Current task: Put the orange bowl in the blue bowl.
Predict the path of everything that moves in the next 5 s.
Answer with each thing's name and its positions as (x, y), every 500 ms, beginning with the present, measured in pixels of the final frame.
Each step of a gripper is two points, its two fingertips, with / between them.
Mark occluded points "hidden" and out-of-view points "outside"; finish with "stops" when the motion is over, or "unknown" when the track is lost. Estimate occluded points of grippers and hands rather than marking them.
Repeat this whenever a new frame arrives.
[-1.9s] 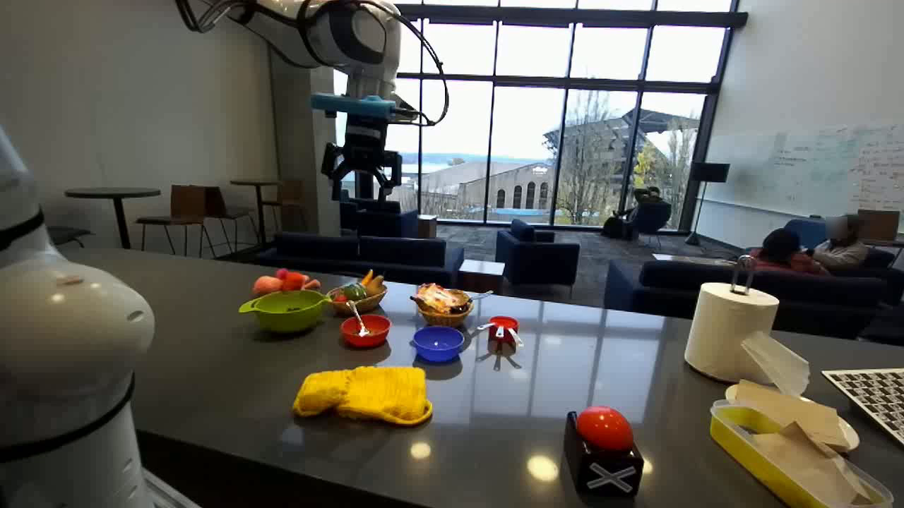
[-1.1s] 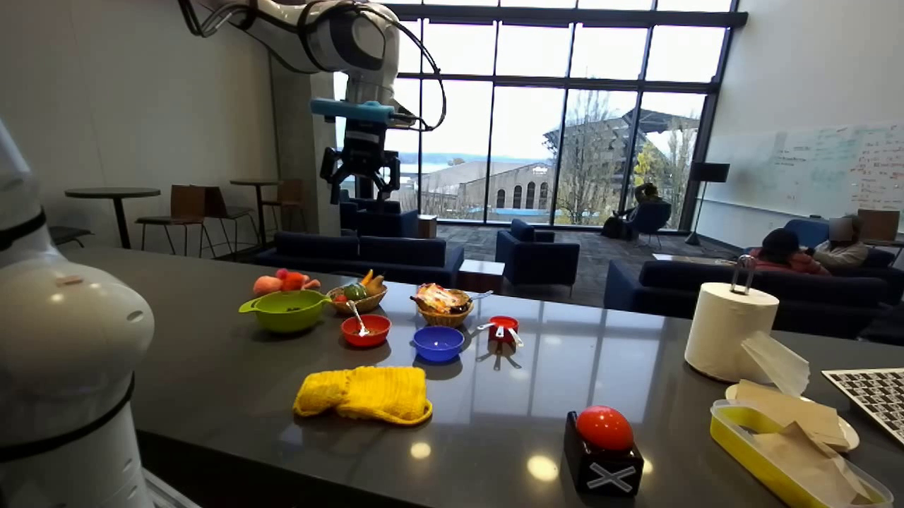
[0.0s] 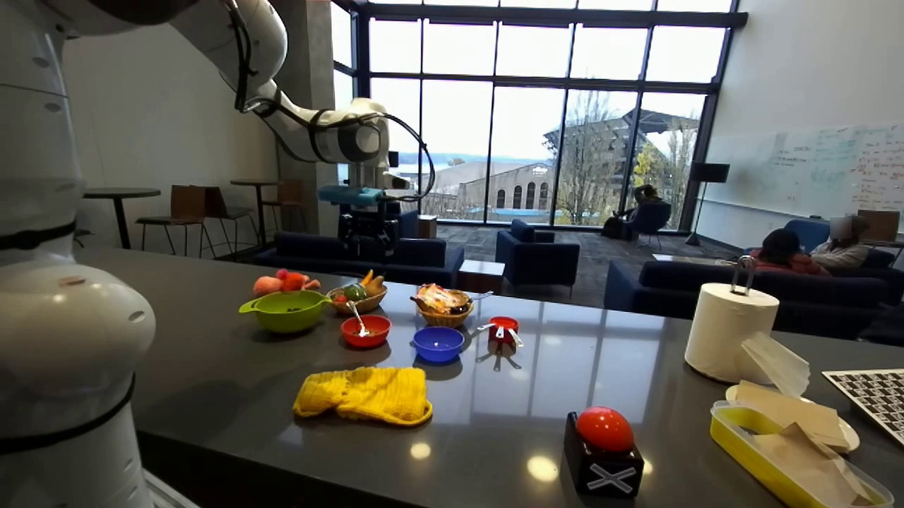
black robot gripper: (347, 264)/(387, 271) (355, 281)/(392, 288) (362, 295)/(395, 303) (369, 308)/(397, 317) (376, 321)/(401, 331) (377, 332)/(400, 342) (381, 334)/(390, 339) (380, 332)/(385, 335) (379, 328)/(383, 331) (379, 323)/(383, 326) (380, 319)/(385, 321)

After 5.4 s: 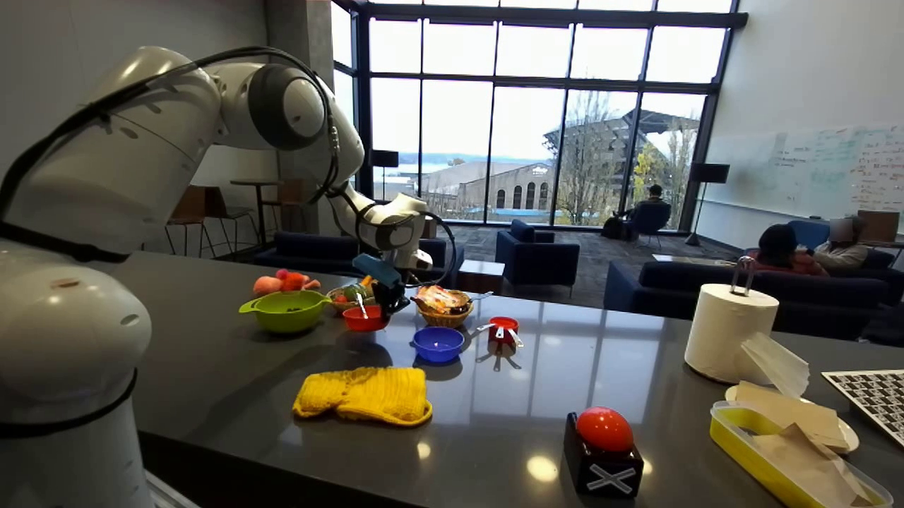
orange bowl: (366, 317) (374, 305) (384, 296) (398, 295) (409, 299) (418, 305) (423, 315) (428, 324) (433, 329) (433, 336) (428, 339)
small metal spoon: (362, 306) (370, 294) (380, 285) (394, 284) (406, 286) (414, 291) (419, 301) (424, 310) (429, 315) (426, 321) (420, 326)
black robot gripper: (383, 315)/(387, 317) (391, 303)/(395, 306) (401, 295)/(405, 298) (416, 296)/(421, 299) (428, 300)/(432, 303) (437, 307)/(441, 310) (440, 317)/(445, 319) (445, 325)/(449, 328) (450, 331)/(454, 333) (449, 338)/(453, 341) (444, 341)/(448, 344)

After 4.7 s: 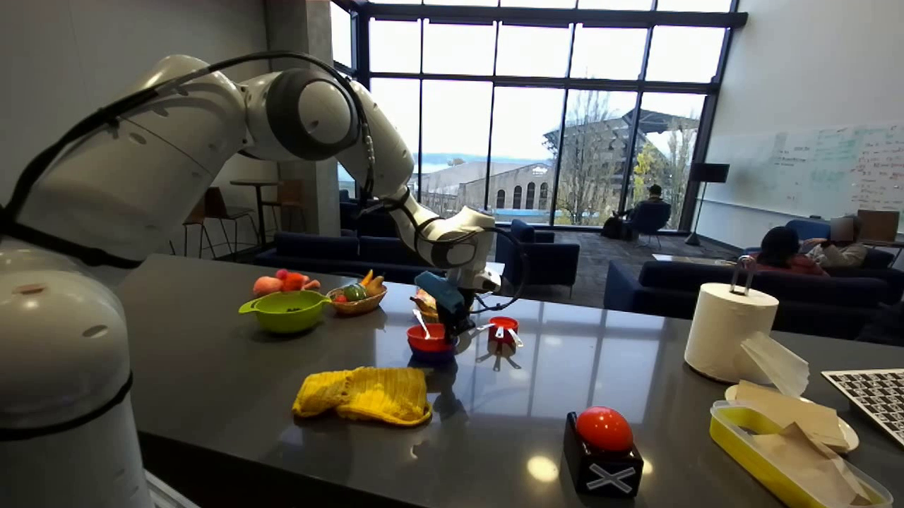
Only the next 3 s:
black robot gripper: (446, 341)/(451, 344) (442, 341)/(447, 344) (432, 335)/(454, 342) (418, 315)/(445, 326) (398, 296)/(427, 309) (375, 285)/(409, 298) (362, 281)/(398, 294)

